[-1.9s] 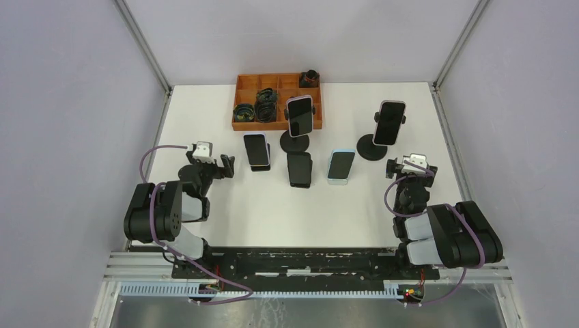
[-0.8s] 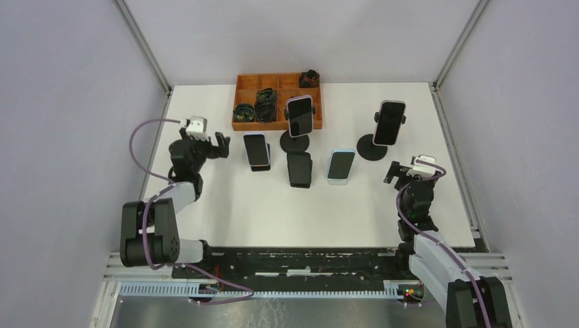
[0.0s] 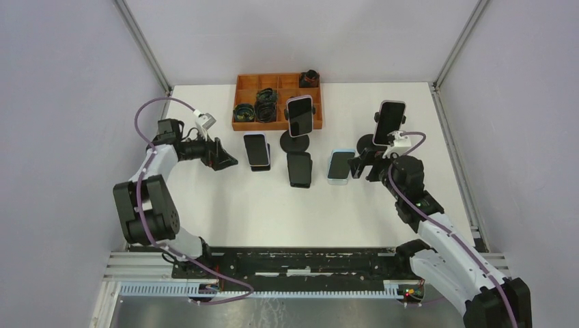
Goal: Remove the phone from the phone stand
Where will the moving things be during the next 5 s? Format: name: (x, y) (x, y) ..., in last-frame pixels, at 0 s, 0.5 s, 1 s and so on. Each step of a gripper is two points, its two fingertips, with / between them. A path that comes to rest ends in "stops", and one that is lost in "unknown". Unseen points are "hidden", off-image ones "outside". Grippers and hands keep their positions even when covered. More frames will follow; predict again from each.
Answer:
lavender-cased phone: (256, 150) (256, 150) (256, 150) (254, 147) (250, 156) (250, 166) (249, 170) (248, 174) (253, 183) (259, 191) (246, 194)
black folding phone stand: (260, 158) (260, 158) (260, 158) (257, 157) (253, 168) (255, 178) (255, 183) (254, 188) (258, 197) (263, 206) (250, 210)
robot's left gripper: (227, 152)/(238, 162) (242, 156)/(248, 164) (251, 149)/(258, 158) (256, 153)/(257, 155) (249, 167)/(250, 169) (253, 176)/(253, 179) (252, 182)/(252, 186) (252, 185)/(252, 191) (250, 171)/(249, 195) (242, 157)/(247, 190) (245, 168)/(247, 196)
robot's right gripper: (349, 159)/(371, 159) (336, 170)/(358, 163) (329, 172)/(351, 163) (325, 175)/(346, 165) (295, 184)/(309, 169) (265, 191)/(271, 174) (260, 192)/(262, 180) (256, 188)/(256, 188) (271, 193)/(270, 191) (271, 204)/(270, 201) (253, 208)/(251, 205)

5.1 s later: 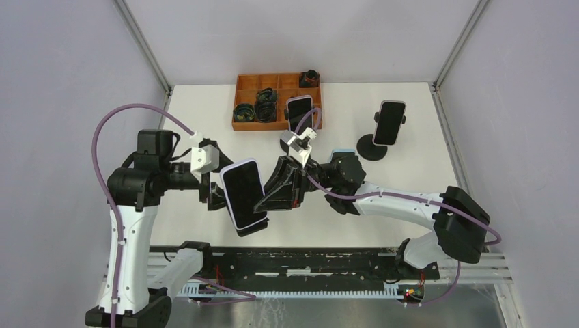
lavender-cased phone: (243, 194) (239, 182) (242, 184) (255, 187) (266, 187) (280, 192) (289, 207) (263, 228) (257, 224) stops
black folding phone stand: (248, 210) (241, 203) (240, 205) (239, 207) (240, 208) (240, 206) (240, 198) stops
robot's left gripper: (246, 171)/(247, 197) (246, 189)/(246, 191) (245, 191)/(245, 193) (243, 194)/(243, 196) (245, 196)/(245, 198) (245, 195)/(245, 197) (243, 183)/(243, 185) stops
robot's right gripper: (252, 208)/(250, 205) (245, 198)/(243, 196) (245, 197)/(244, 191) (245, 194)/(245, 187) (258, 189)/(258, 184) (274, 179)/(274, 177) (280, 201)/(281, 200) (248, 217)/(250, 216) (245, 216)/(250, 214) (243, 205)/(261, 198) (250, 190)/(266, 176)

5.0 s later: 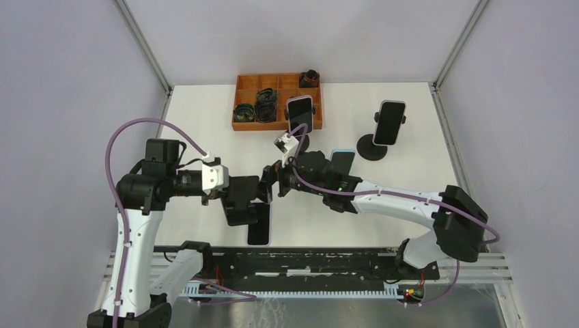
black folding phone stand: (241, 200) (241, 201) (241, 206) (242, 207) (251, 206) (256, 195) (255, 196) (254, 185) (247, 161) (246, 154) (247, 154)
robot's left gripper: (244, 186)/(244, 188) (245, 185)/(245, 187) (246, 190)/(246, 192) (248, 191)/(247, 193) (242, 175)/(242, 203) (246, 182)/(245, 205) (248, 193)/(248, 194) (250, 185)/(250, 185) (243, 155)/(243, 155) (243, 151)/(243, 151) (239, 140)/(241, 156)
robot's right gripper: (249, 190)/(266, 176) (268, 206)/(273, 187) (245, 208)/(245, 195) (245, 204)/(245, 204) (255, 196)/(255, 196) (259, 191)/(259, 191) (255, 193)/(255, 193) (266, 198)/(271, 180) (292, 199)/(303, 178) (300, 200)/(316, 182) (302, 194)/(319, 177)

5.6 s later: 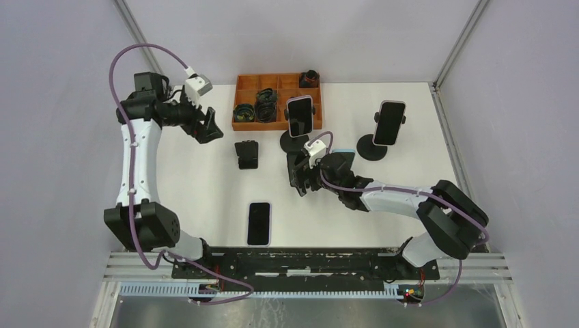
black phone: (299, 168) (298, 167) (294, 168) (290, 174) (277, 179) (264, 185) (262, 186) (266, 183) (278, 178) (295, 177) (291, 195)
black folding phone stand: (300, 174) (300, 174) (297, 176) (292, 184) (274, 193) (257, 202) (250, 202) (249, 198) (245, 196) (243, 191) (243, 191)
robot's left gripper: (208, 118)/(224, 134) (213, 129)/(227, 143) (220, 140)/(231, 154) (233, 158)/(239, 179) (251, 176)/(250, 201) (253, 181)/(251, 201) (252, 189)/(251, 193) (253, 188)/(252, 191) (248, 187)/(248, 190) (245, 181)/(245, 183) (244, 177)/(244, 180)
robot's right gripper: (293, 181)/(312, 168) (289, 176)/(307, 164) (292, 171)/(294, 170) (287, 188)/(289, 186) (271, 198)/(271, 196) (256, 199)/(255, 196) (251, 195)/(251, 193) (257, 194)/(257, 191) (267, 186)/(267, 184) (285, 186)/(286, 185) (292, 232)/(293, 231)

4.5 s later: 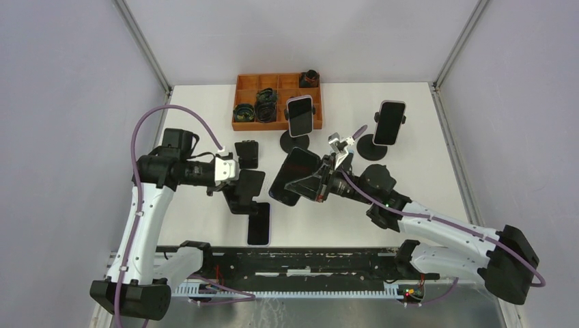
black phone: (295, 177) (291, 195) (288, 213) (286, 222) stops
black folding phone stand: (243, 191) (243, 191) (243, 190) (243, 190) (243, 190) (244, 191) (245, 192) (252, 193) (260, 192) (268, 190) (273, 185)
robot's left gripper: (245, 181)/(245, 184) (244, 177)/(244, 180) (244, 180)/(244, 183) (244, 181)/(245, 184) (245, 180)/(245, 183) (248, 181)/(248, 184) (250, 180)/(249, 183) (248, 172)/(246, 198) (253, 174)/(252, 192) (263, 182)/(262, 189) (267, 188)/(267, 188)
robot's right gripper: (285, 186)/(286, 184) (292, 232)/(293, 231) (285, 232)/(286, 232) (277, 223)/(290, 222) (283, 219)/(300, 212) (266, 204)/(269, 187) (250, 193)/(250, 187) (262, 188)/(262, 188) (273, 187)/(273, 187) (271, 188)/(271, 188) (273, 199)/(279, 180)

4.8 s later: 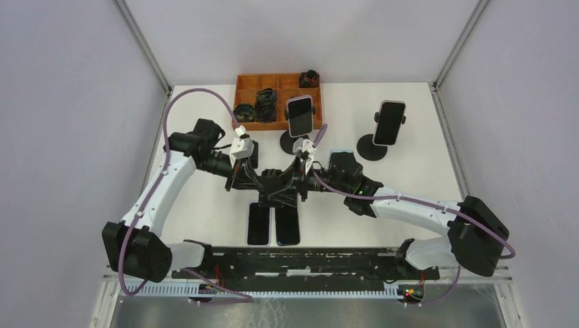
black folding phone stand: (272, 188) (275, 182) (280, 175) stops
pink-cased phone: (300, 116) (300, 116) (300, 116) (300, 116) (300, 116) (300, 116) (298, 116) (294, 116) (307, 109) (323, 103) (304, 121)
black round-base phone stand: (297, 132) (297, 132) (297, 132) (297, 132) (297, 132) (297, 132) (296, 132) (294, 132) (310, 130) (323, 129) (298, 151)
light blue phone: (340, 165) (340, 165) (340, 165) (340, 165) (340, 165) (340, 165) (340, 165) (340, 165) (340, 165) (339, 166) (339, 189)
robot's left gripper: (265, 188)/(265, 188) (271, 180)/(271, 180) (278, 173)/(278, 173) (280, 168)/(279, 176) (271, 153)/(267, 173) (251, 138)/(256, 163) (230, 132)/(248, 151) (235, 143)/(251, 160) (236, 151)/(252, 168) (242, 146)/(256, 166) (249, 134)/(262, 154)
robot's right gripper: (268, 196)/(271, 183) (293, 181)/(306, 160) (306, 164)/(324, 146) (312, 152)/(332, 137) (307, 126)/(326, 112) (301, 116)/(316, 98) (293, 115)/(302, 100) (297, 107)/(299, 104) (307, 99)/(309, 97) (324, 82)/(326, 80) (307, 93)/(308, 92)

